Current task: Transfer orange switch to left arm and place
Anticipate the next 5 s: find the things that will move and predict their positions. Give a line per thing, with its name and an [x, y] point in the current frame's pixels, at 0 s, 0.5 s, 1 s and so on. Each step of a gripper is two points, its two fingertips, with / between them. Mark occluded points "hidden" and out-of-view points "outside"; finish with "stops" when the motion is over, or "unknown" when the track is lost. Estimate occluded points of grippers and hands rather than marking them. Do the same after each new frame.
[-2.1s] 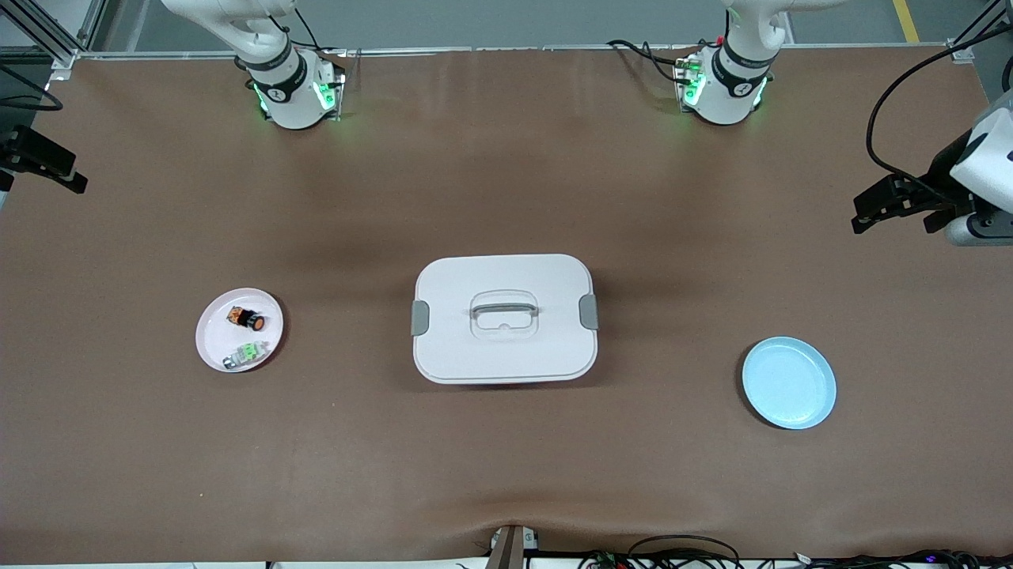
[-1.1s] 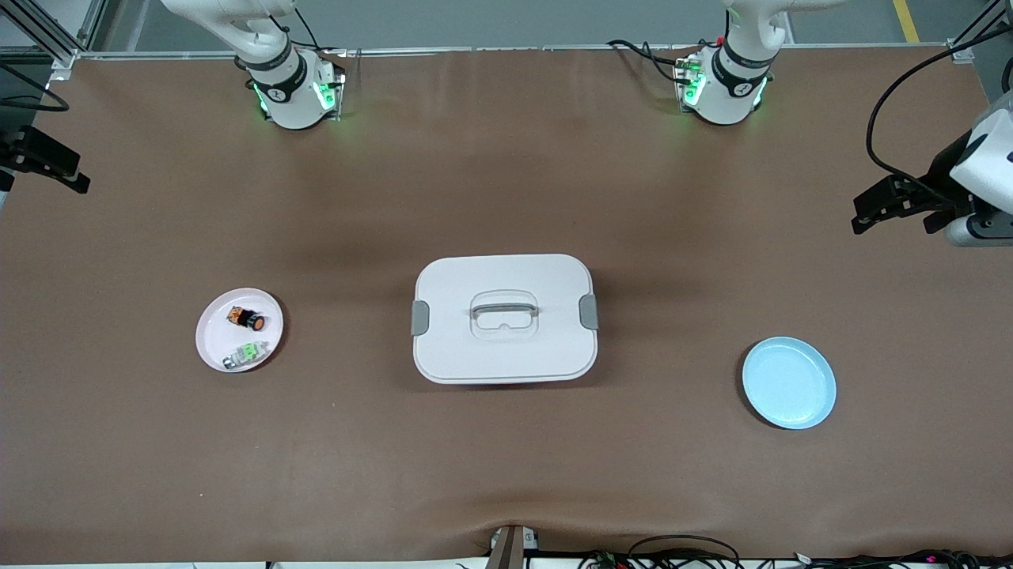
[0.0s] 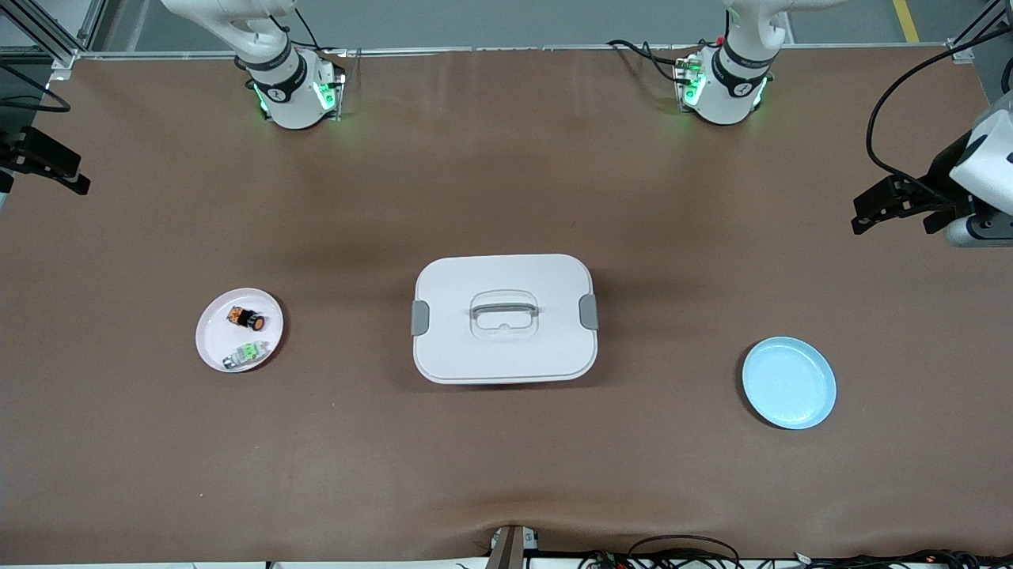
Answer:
robot's right gripper: [13, 186]/[85, 188] [13, 187]/[85, 189] [11, 186]/[83, 189] [9, 190]/[81, 190] [21, 206]/[91, 205] [56, 261]/[121, 259] [94, 311]/[150, 312] [151, 315]/[193, 324] [190, 304]/[224, 320] [214, 301]/[246, 317] [228, 309]/[260, 323]

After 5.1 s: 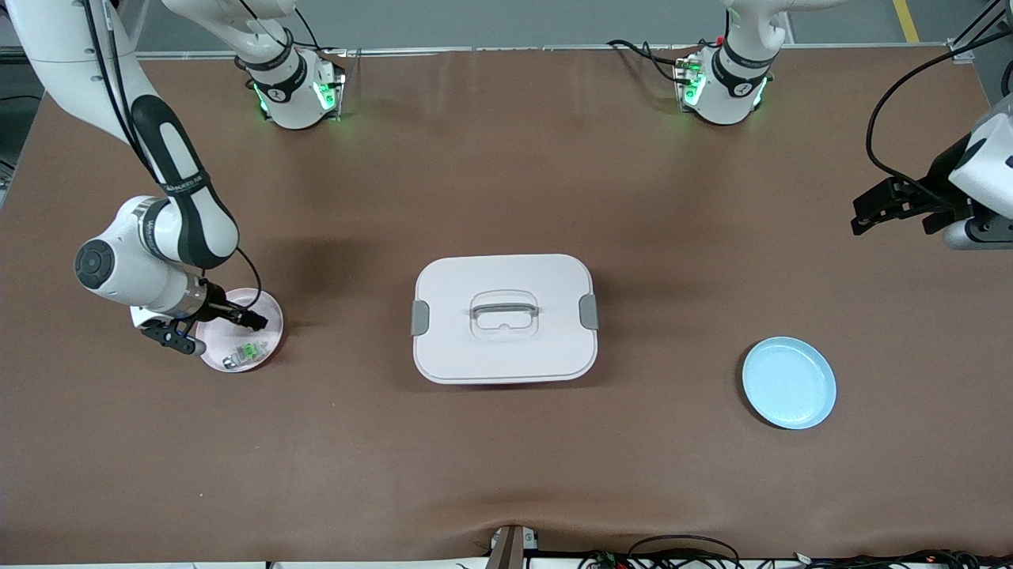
orange and black switch: [245, 318] [245, 318] [245, 317] [245, 316] [239, 316] [267, 308] [331, 293] [386, 274] [428, 252] [487, 244] [521, 233]
robot's left gripper: [856, 229]/[922, 228] [857, 229]/[922, 228] [857, 229]/[923, 228] [857, 229]/[923, 228] [857, 229]/[923, 228] [852, 229]/[918, 229] [765, 229]/[821, 234] [693, 228]/[734, 239] [619, 224]/[658, 235] [562, 238]/[603, 243] [531, 245]/[572, 249]
robot's right gripper: [229, 309]/[261, 323] [224, 310]/[257, 321] [224, 311]/[257, 323] [232, 310]/[257, 318] [227, 305]/[251, 318] [257, 298]/[276, 320] [324, 282]/[340, 313] [388, 263]/[400, 300] [433, 241]/[443, 282] [491, 235]/[499, 278] [529, 228]/[535, 271]

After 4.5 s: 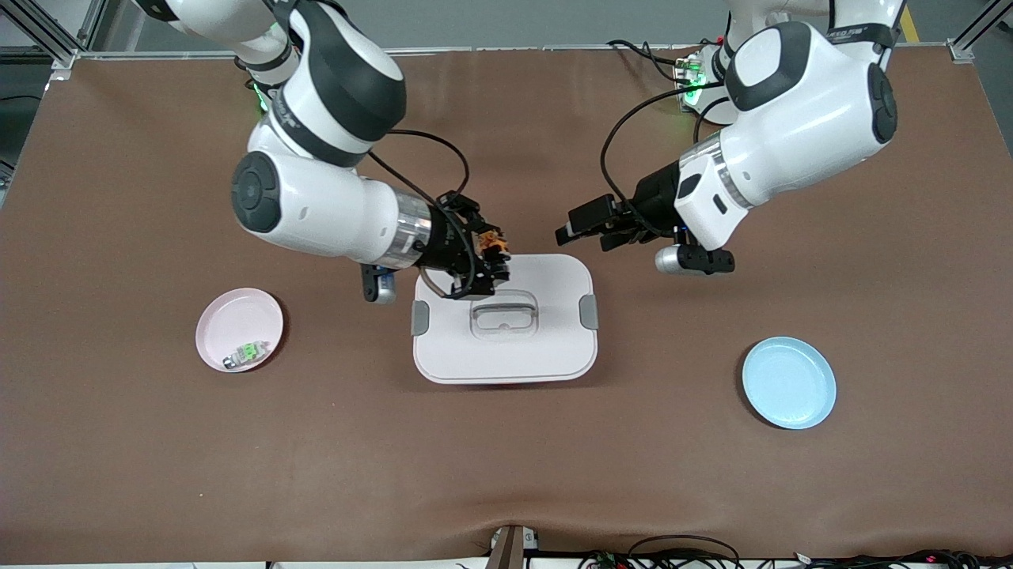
orange and black switch: [492, 243] [524, 232] [531, 234] [539, 237] [546, 239] [546, 245] [548, 252] [611, 266] [673, 279] [734, 293] [763, 315]
robot's left gripper: [560, 239]/[600, 244] [530, 246]/[571, 250] [522, 247]/[563, 251] [523, 250]/[557, 251] [528, 253]/[544, 252] [529, 253]/[543, 252] [529, 254]/[543, 253] [548, 267]/[562, 265] [633, 283]/[647, 276] [721, 299]/[731, 286] [798, 320]/[800, 302]
robot's right gripper: [496, 234]/[504, 277] [531, 227]/[538, 270] [547, 226]/[552, 270] [553, 238]/[558, 281] [556, 239]/[560, 283] [552, 232]/[557, 290] [542, 241]/[545, 300] [487, 249]/[498, 307] [412, 252]/[439, 301] [303, 267]/[345, 294] [243, 297]/[298, 297]

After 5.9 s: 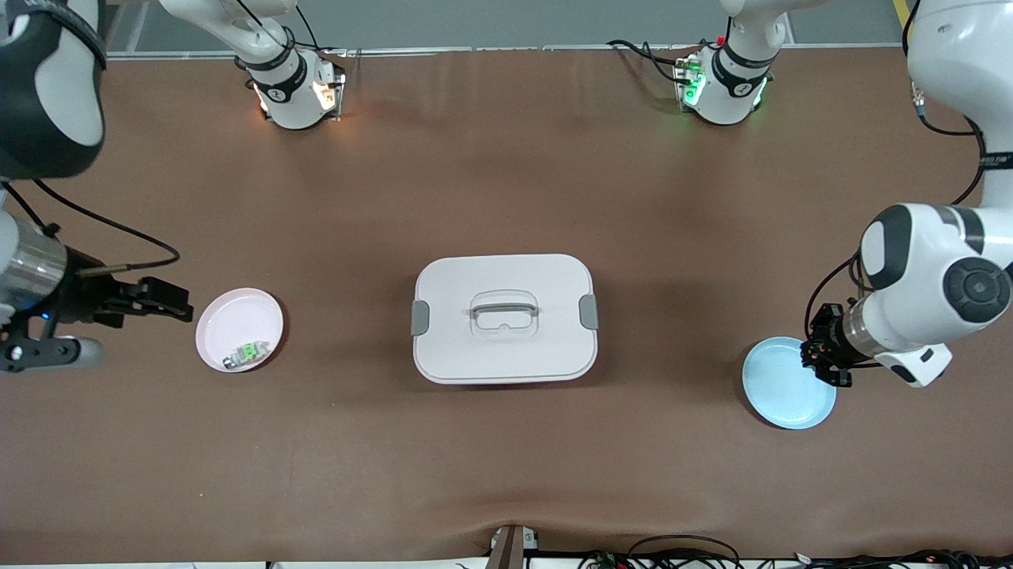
orange and black switch: [814, 352] [802, 363] [790, 373] stops
robot's left gripper: [809, 365]/[807, 348] [790, 381]/[788, 365] [781, 385]/[778, 369] [781, 382]/[778, 367] [782, 385]/[779, 365] [791, 400]/[783, 357] [810, 396]/[805, 352] [842, 376]/[847, 333] [868, 356]/[891, 319] [877, 342]/[914, 313] [904, 315]/[948, 288]
robot's right gripper: [124, 320]/[188, 314] [89, 292]/[154, 289] [62, 295]/[128, 288] [30, 258]/[101, 254] [36, 242]/[104, 243] [47, 239]/[113, 240] [35, 229]/[101, 230] [42, 223]/[107, 223] [43, 214]/[106, 214] [23, 195]/[88, 196] [28, 196]/[92, 196]

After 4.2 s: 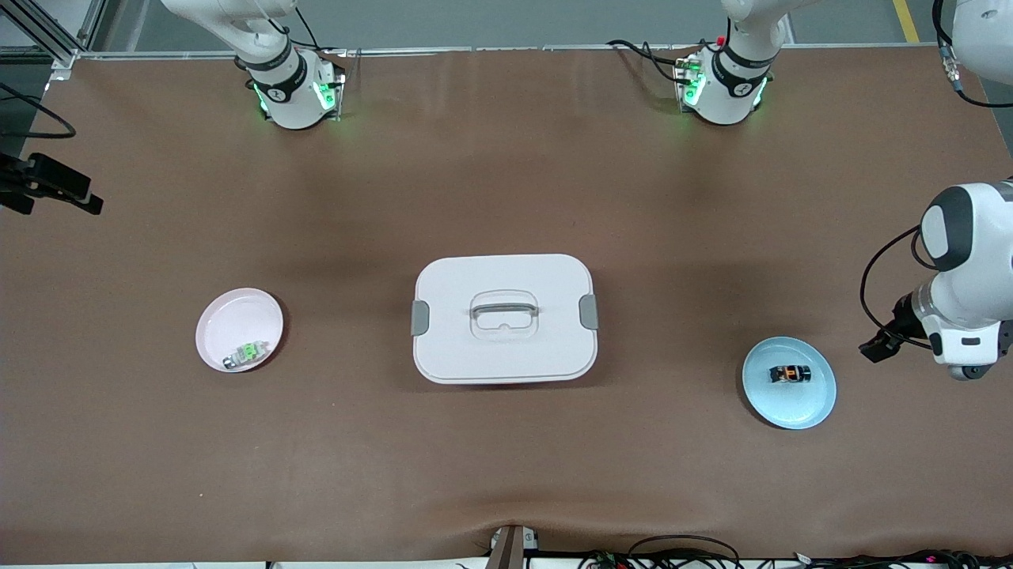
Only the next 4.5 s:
robot's left gripper: [866, 349]/[897, 315] [889, 337]/[928, 308] [920, 292]/[966, 267] [928, 231]/[977, 207] [899, 214]/[953, 195] [858, 224]/[920, 214] [862, 227]/[931, 227] [854, 216]/[920, 215] [849, 209]/[914, 208] [848, 207]/[912, 206]

